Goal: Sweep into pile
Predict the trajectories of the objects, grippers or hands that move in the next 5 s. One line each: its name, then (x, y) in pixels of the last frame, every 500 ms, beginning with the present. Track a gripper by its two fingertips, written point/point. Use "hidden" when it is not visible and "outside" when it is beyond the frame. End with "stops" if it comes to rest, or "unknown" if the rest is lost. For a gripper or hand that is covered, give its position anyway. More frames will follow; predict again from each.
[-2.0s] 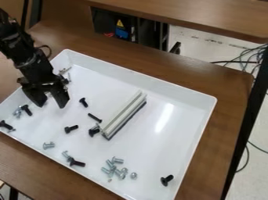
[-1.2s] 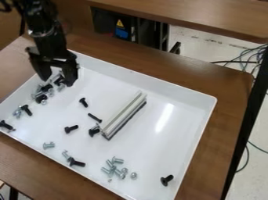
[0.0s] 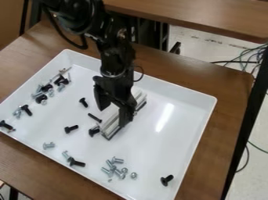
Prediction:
aluminum extrusion bar: (124, 115) (124, 115) (125, 116) (138, 126) (159, 142) (171, 152) (150, 134) (112, 112) (78, 95) (73, 93) (96, 102)
black countersunk screw: (167, 180) (167, 180) (167, 180) (167, 180) (166, 181) (166, 180) (165, 176) (164, 170) (165, 164) (166, 161) (165, 163)
short black screw: (83, 102) (83, 102) (83, 102) (83, 102) (83, 102) (83, 102) (83, 102) (83, 102) hidden hidden (56, 93)
thin black screw: (95, 118) (95, 118) (95, 118) (95, 118) (95, 118) (95, 118) (95, 118) (86, 112) (65, 101) hidden (53, 96)
stubby black bolt: (94, 132) (94, 132) (94, 132) (94, 132) (94, 132) (94, 132) (94, 132) (86, 127) (59, 113) (48, 107) (45, 110)
black socket-head bolt: (71, 129) (71, 129) (71, 129) (71, 129) (71, 129) (71, 129) (71, 129) (71, 129) (57, 127) (47, 122) (46, 117)
small silver screw: (95, 127) (95, 127) (95, 127) (95, 127) (95, 127) (95, 127) (95, 127) hidden hidden hidden (46, 105)
black robot gripper: (102, 110)/(123, 126) (105, 114)/(124, 129) (109, 117)/(123, 130) (123, 129)/(136, 141) (143, 146)/(158, 158) (156, 156)/(172, 168) (136, 139)/(150, 149) (99, 116)/(112, 125) (66, 98)/(79, 107) (61, 96)/(74, 104) (82, 107)/(97, 115)

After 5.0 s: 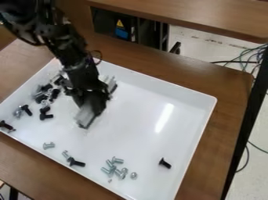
aluminum extrusion bar: (96, 102) (143, 136) (175, 156) (167, 152) (120, 131) (68, 114) (50, 96) (93, 96) (131, 133) (141, 145) (147, 143)
black countersunk screw: (165, 163) (164, 170) hidden hidden (164, 153) (175, 143) (183, 148) (183, 148) (183, 148) (183, 148) (185, 145)
silver button-head screw: (117, 160) (117, 160) (117, 160) (117, 160) (100, 156) (66, 146) (64, 137) stops
black robot gripper: (82, 107)/(97, 115) (128, 143)/(144, 152) (159, 162)/(176, 174) (151, 157)/(168, 168) (106, 135)/(121, 146) (54, 117)/(68, 127) (37, 101)/(50, 111) (79, 101)/(92, 111) (117, 136)/(126, 149) (129, 145)/(134, 159) (135, 143)/(139, 156)

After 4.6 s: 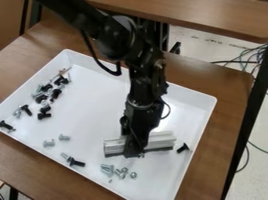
aluminum extrusion bar: (139, 144) (149, 143) (159, 141) (162, 136) (143, 114) (109, 120) (126, 126) (150, 134) (169, 133) (175, 122) (140, 111)
black countersunk screw: (183, 148) (186, 144) (189, 140) (192, 135) (199, 121) (199, 121) (199, 121) (199, 121) (199, 120) (199, 116) (196, 110)
black robot gripper: (128, 144)/(131, 157) (137, 142)/(141, 156) (146, 141)/(151, 154) (149, 136)/(157, 149) (129, 117)/(144, 126) (96, 122)/(108, 133) (112, 127)/(120, 141) (136, 132)/(143, 146) (156, 132)/(164, 145) (161, 125)/(174, 134) (130, 116)/(144, 122)

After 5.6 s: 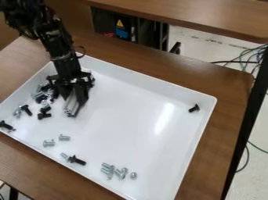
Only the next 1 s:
aluminum extrusion bar: (78, 93) (75, 95) (72, 98)
black robot gripper: (67, 100)/(82, 105) (61, 98)/(79, 103) (55, 97)/(76, 102)

